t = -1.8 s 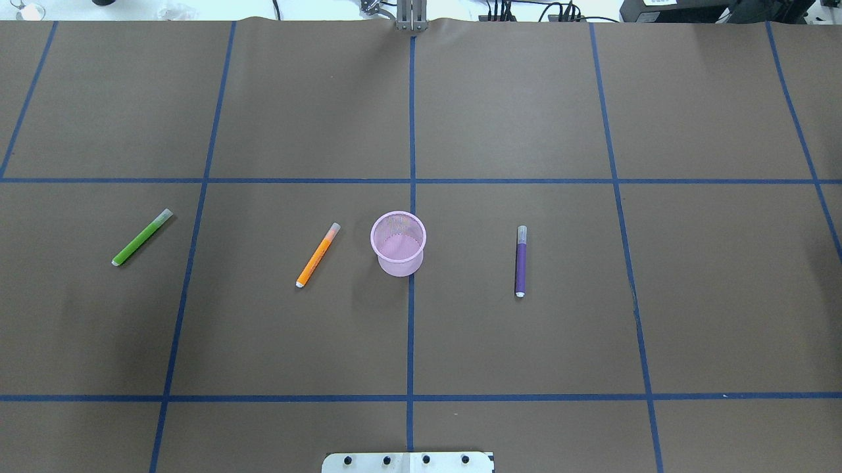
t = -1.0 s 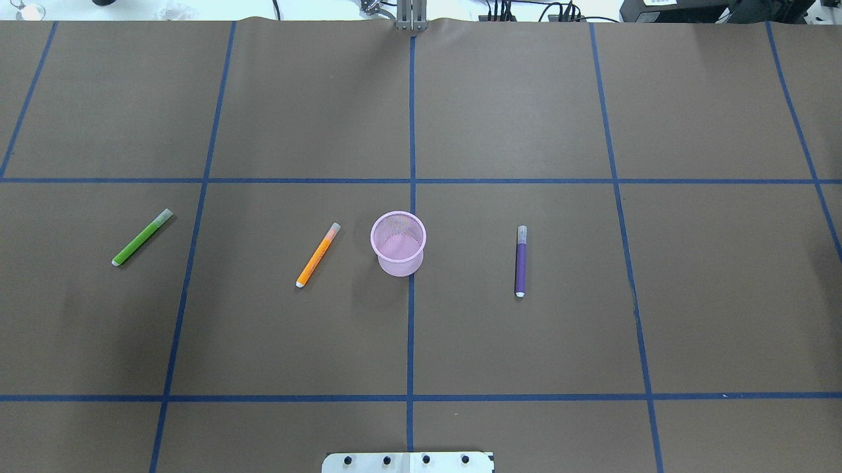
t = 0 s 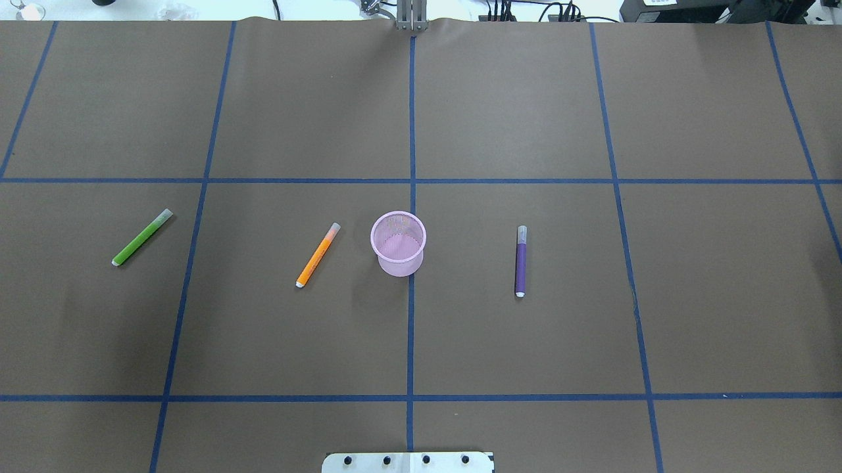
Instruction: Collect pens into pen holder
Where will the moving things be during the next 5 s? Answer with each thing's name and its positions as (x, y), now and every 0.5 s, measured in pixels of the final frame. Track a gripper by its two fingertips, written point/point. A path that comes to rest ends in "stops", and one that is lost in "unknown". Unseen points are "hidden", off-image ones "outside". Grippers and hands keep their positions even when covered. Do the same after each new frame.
yellow pen: hidden hidden hidden (751, 147) (618, 152) (520, 173) (462, 205) (435, 213) (420, 220) stops
robot's right gripper: outside outside outside (748, 146)/(757, 147) (602, 154)/(610, 157) (513, 175)/(521, 178) (453, 208)/(462, 210) (421, 213)/(431, 215) (412, 226)/(421, 229) stops

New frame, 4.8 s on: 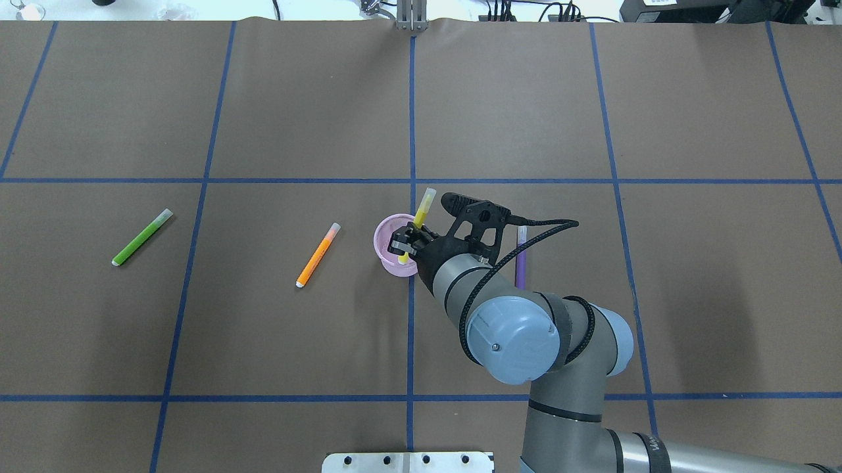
yellow pen: (417, 226) (415, 222) (407, 230) (401, 236) stops
robot's left gripper: outside outside outside outside (21, 189)/(67, 201) (67, 202)/(97, 226) (111, 202)/(133, 223) (125, 208)/(144, 228) (133, 213)/(150, 231) (135, 216)/(151, 232) (138, 221)/(152, 235)
robot's right gripper: (409, 229)/(419, 231) (409, 225)/(419, 227) (392, 221)/(427, 229) (401, 197)/(451, 211) (510, 170)/(557, 185) (624, 175)/(672, 183) (669, 194)/(717, 197) (676, 200)/(725, 202) stops

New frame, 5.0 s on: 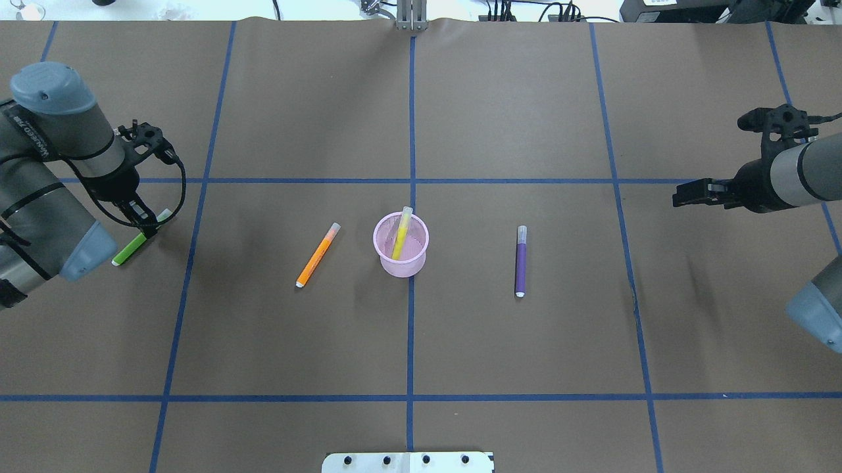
green pen: (142, 238) (142, 238) (140, 236) (145, 231) (191, 203) (277, 171) (341, 164) (395, 163) (403, 185) (401, 205) (401, 221)
robot's left gripper: (138, 221)/(153, 235) (141, 224)/(153, 237) (143, 228)/(150, 236) (150, 225)/(154, 230) (191, 193)/(197, 198) (278, 164)/(286, 166) (365, 151)/(374, 153) (391, 155)/(400, 156) (400, 181)/(409, 183) (398, 197)/(407, 199) (390, 200)/(414, 206)
robot's right gripper: (676, 201)/(724, 203) (675, 201)/(723, 203) (675, 201)/(722, 203) (675, 199)/(723, 201) (680, 197)/(728, 199) (687, 197)/(735, 200) stops

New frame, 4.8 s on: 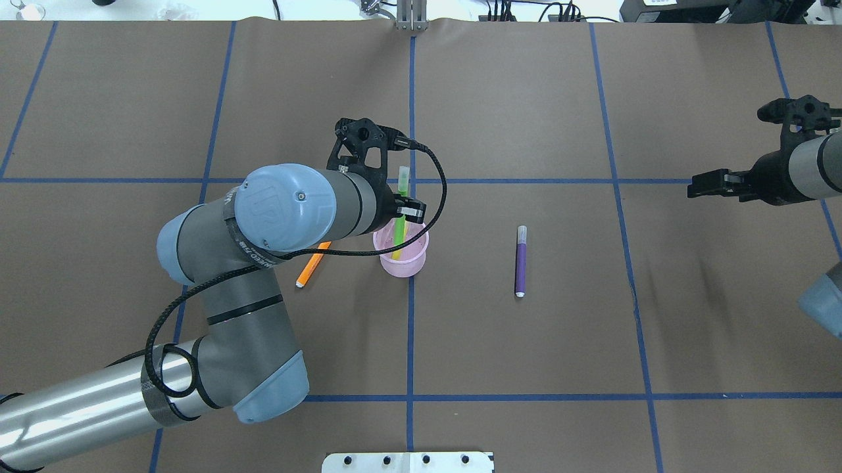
green pen: (401, 209) (401, 233) stops
purple pen: (521, 261) (521, 261) (521, 261) (521, 261) (521, 261) (521, 261) (521, 261) (521, 261) (520, 261) (515, 260) (505, 229)
robot's left gripper: (398, 200)/(407, 202) (379, 195)/(425, 207) (310, 170)/(360, 180) (184, 148)/(230, 160) (166, 146)/(213, 160) (165, 146)/(212, 160) (164, 143)/(212, 157) stops
robot's right gripper: (691, 192)/(739, 196) (690, 192)/(738, 196) (653, 177)/(699, 188) (564, 196)/(609, 211) (518, 224)/(565, 239) (513, 241)/(556, 251) (502, 237)/(539, 245) (508, 244)/(533, 249) (509, 249)/(530, 254) (512, 252)/(521, 253) (502, 219)/(511, 221)

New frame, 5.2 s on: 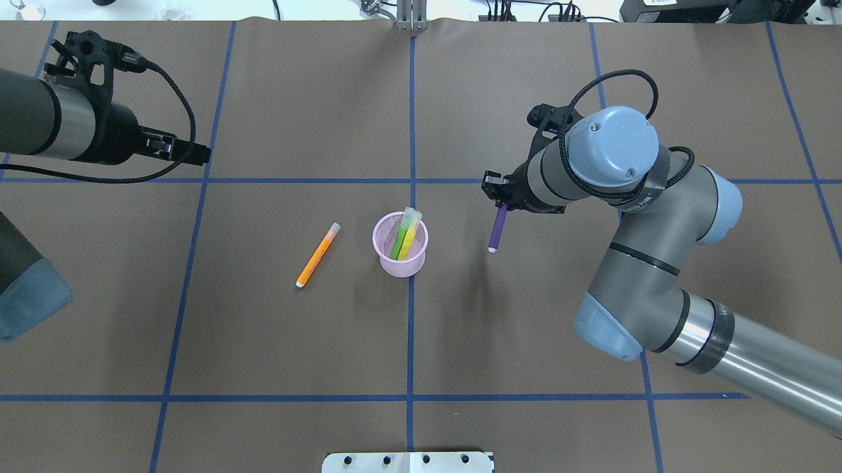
purple pen: (501, 214) (472, 189) (446, 201) hidden hidden hidden (413, 238) stops
robot's left gripper: (158, 141)/(207, 156) (157, 144)/(207, 159) (157, 147)/(206, 161) (157, 148)/(206, 162) (157, 148)/(207, 162) (159, 150)/(208, 163) (195, 165)/(242, 175) (259, 209)/(302, 221) (284, 228)/(318, 242) (300, 229)/(330, 243) (307, 239)/(333, 252)
robot's right gripper: (499, 203)/(508, 205) (473, 174)/(482, 178) (446, 191)/(455, 194) (430, 190)/(439, 193) (418, 200)/(428, 203) (407, 203)/(432, 211) (429, 193)/(484, 209) (535, 185)/(590, 194) (631, 181)/(687, 185) (675, 183)/(731, 185) (676, 184)/(732, 186)

